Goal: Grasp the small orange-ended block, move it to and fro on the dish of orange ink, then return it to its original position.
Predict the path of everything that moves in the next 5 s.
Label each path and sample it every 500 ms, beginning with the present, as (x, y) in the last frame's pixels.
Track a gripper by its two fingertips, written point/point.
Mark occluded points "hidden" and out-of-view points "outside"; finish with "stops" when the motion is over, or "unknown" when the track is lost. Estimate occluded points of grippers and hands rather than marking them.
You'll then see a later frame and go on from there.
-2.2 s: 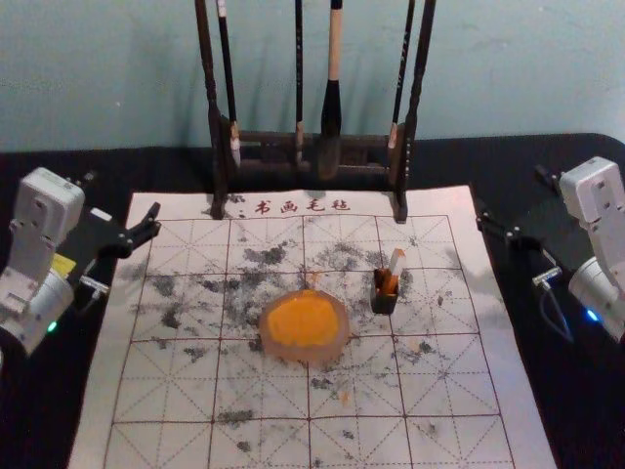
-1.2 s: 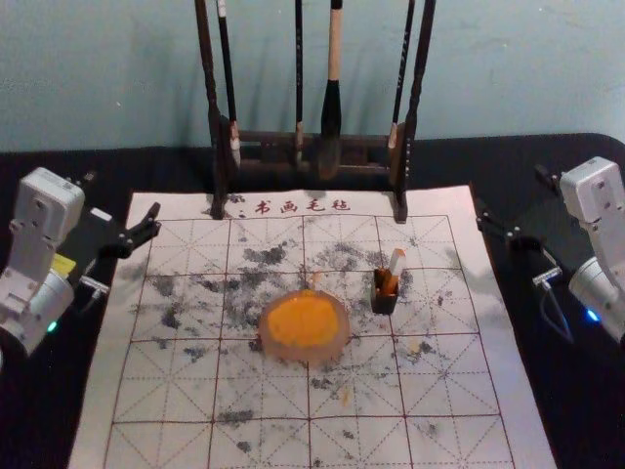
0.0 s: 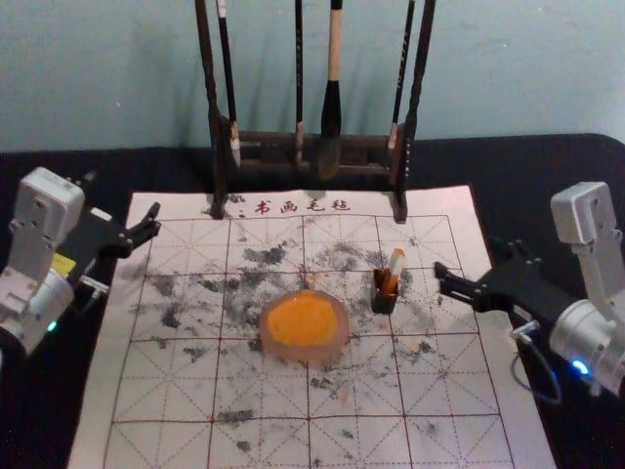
small orange-ended block: (393, 274) (393, 274) (393, 274) (393, 274) (393, 274) (393, 274) (393, 274) (392, 274) (391, 271) (391, 244) (374, 218)
robot's right gripper: (437, 264)/(489, 237) (386, 262)/(438, 244) (371, 255)/(423, 244) (366, 254)/(418, 244) (363, 256)/(416, 243) (363, 256)/(415, 243) (372, 253)/(406, 245) (386, 251)/(396, 248) (388, 251)/(395, 249) (390, 218)/(397, 216) (372, 185)/(378, 179)

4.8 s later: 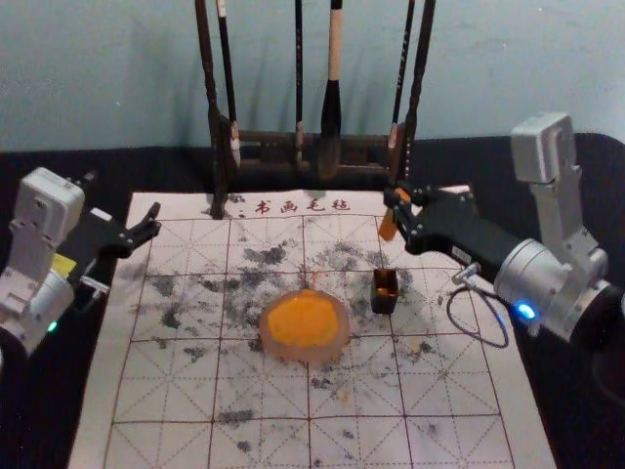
small orange-ended block: (394, 214) (345, 224) (328, 247) (312, 270) (303, 281) (300, 286) (301, 290) (304, 292) (310, 294) (313, 300) (307, 310)
robot's right gripper: (390, 188)/(396, 184) (338, 201)/(342, 195) (304, 239)/(308, 233) (294, 259)/(298, 253) (289, 258)/(293, 251) (285, 263)/(289, 257) (287, 268)/(291, 262) (289, 270)/(292, 263) (296, 272)/(299, 266) (301, 279)/(304, 272) (293, 289)/(296, 283)

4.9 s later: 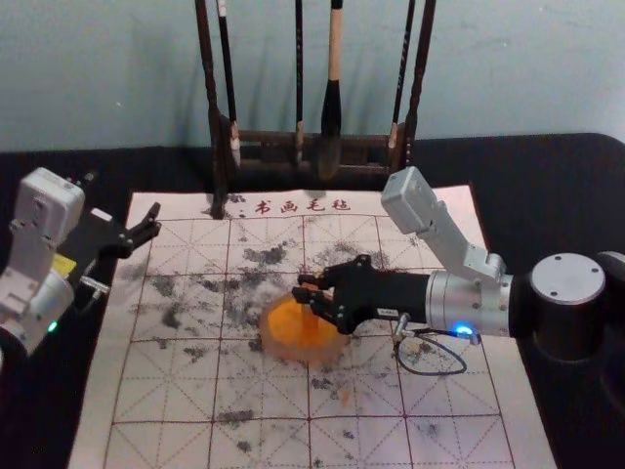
small orange-ended block: (310, 309) (298, 313) (288, 304) (290, 295) (306, 293) (313, 300) (303, 309) (291, 305) (295, 293) (309, 290) (311, 295)
robot's right gripper: (296, 287)/(299, 281) (283, 292)/(286, 286) (270, 285)/(273, 278) (276, 271)/(280, 265) (292, 272)/(296, 265) (301, 280)/(304, 273) (289, 290)/(292, 283) (274, 284)/(278, 278) (280, 269)/(284, 263) (296, 265)/(300, 259) (306, 275)/(310, 269)

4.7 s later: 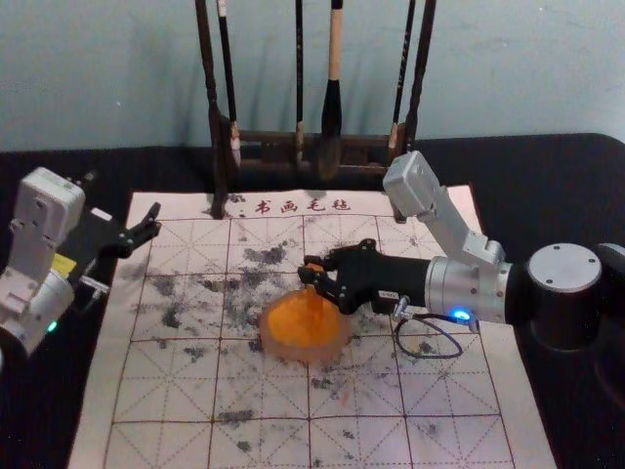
small orange-ended block: (314, 289) (309, 299) (303, 309) (290, 302) (294, 293) (304, 279) (321, 251) (372, 211) (401, 245) (402, 264) (398, 267)
robot's right gripper: (302, 267)/(305, 261) (306, 280)/(309, 273) (288, 288)/(292, 282) (272, 281)/(276, 275) (281, 268)/(284, 262) (288, 264)/(292, 258) (309, 224)/(313, 218) (375, 179)/(381, 175) (400, 221)/(406, 217) (399, 239)/(406, 235) (394, 240)/(401, 237)

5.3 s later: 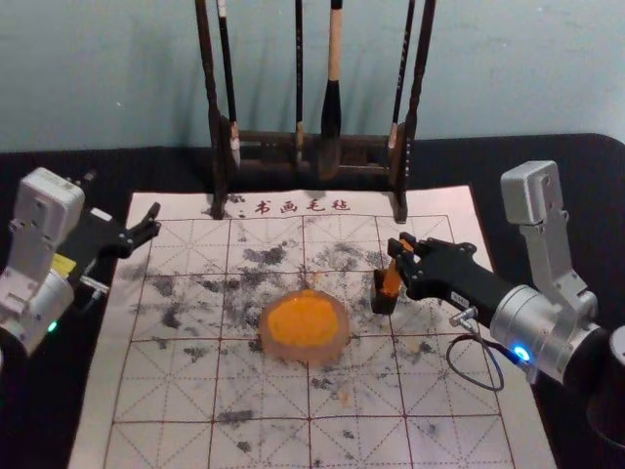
small orange-ended block: (396, 267) (396, 267) (392, 270) (389, 274) (387, 278) stops
robot's right gripper: (394, 239)/(401, 236) (394, 239)/(400, 236) (388, 242)/(395, 238) (382, 249)/(389, 246) (382, 251)/(388, 248) (374, 254)/(393, 244) (362, 260)/(403, 238) (374, 221)/(428, 198) (433, 227)/(490, 206) (428, 259)/(482, 236) (429, 257)/(483, 234)

